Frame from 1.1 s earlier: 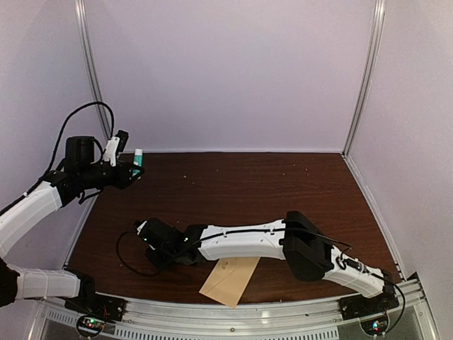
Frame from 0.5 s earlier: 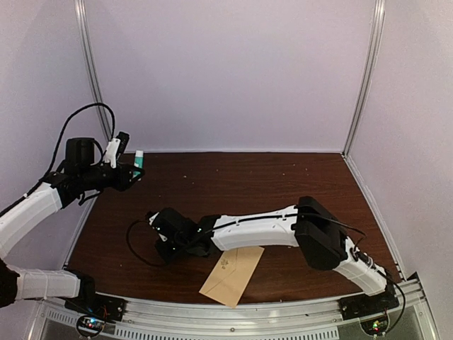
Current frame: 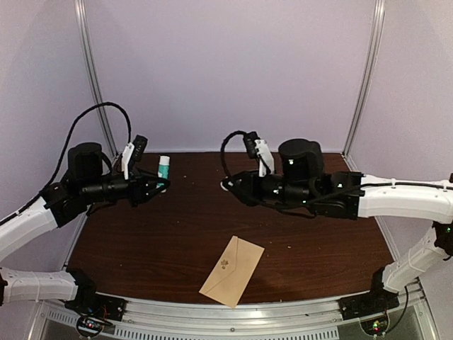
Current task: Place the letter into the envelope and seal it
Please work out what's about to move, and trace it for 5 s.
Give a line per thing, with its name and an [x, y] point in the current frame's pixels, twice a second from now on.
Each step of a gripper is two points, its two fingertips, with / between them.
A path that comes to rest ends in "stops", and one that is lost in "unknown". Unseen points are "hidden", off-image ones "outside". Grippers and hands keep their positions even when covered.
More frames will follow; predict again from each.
green and white glue stick: [163, 174] [220, 196] [232, 196] [234, 197] [234, 198] [234, 203] [231, 213] [228, 224] [223, 237] [222, 237] [229, 190]
white glue cap: [224, 185] [245, 171] [247, 176] [247, 177] [245, 179] [241, 184] [238, 195] [234, 209] [229, 221] [227, 221] [229, 172]
robot's left gripper: [166, 180]/[169, 183] [222, 204]/[224, 208] [236, 204]/[239, 208] [236, 205]/[239, 209] [237, 207]/[240, 212] [236, 210]/[239, 214] [232, 222]/[235, 227] [229, 230]/[232, 234] [226, 242]/[228, 247] [224, 242]/[226, 247] [234, 197]/[237, 202]
robot's right gripper: [223, 183]/[229, 182] [245, 168]/[247, 168] [247, 175]/[249, 174] [248, 176]/[249, 176] [245, 178]/[247, 178] [240, 181]/[242, 181] [238, 200]/[240, 198] [232, 213]/[234, 211] [225, 227]/[227, 224] [223, 226]/[226, 223] [240, 198]/[253, 194]

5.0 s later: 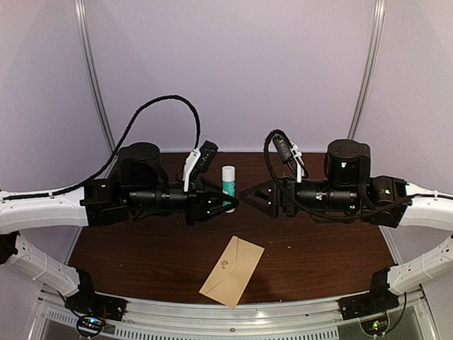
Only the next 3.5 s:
green and white glue stick: [229, 189] [229, 190] [259, 189] [274, 201] [276, 223] [278, 232] stops
white glue cap: [229, 171] [229, 172] [260, 175] [273, 190] [273, 213] hidden hidden [274, 223]
robot's left gripper: [235, 197]/[237, 202] [235, 198]/[238, 202] [221, 188]/[232, 198] [161, 188]/[178, 185] [161, 192]/[178, 189] [162, 195]/[179, 192] [159, 185]/[177, 182] [99, 186]/[117, 178]
robot's right gripper: [240, 195]/[253, 191] [223, 186]/[229, 184] [245, 176]/[249, 175] [278, 221]/[282, 221] [273, 229]/[280, 228] [269, 230]/[285, 228] [267, 204]/[291, 203] [325, 180]/[347, 186]

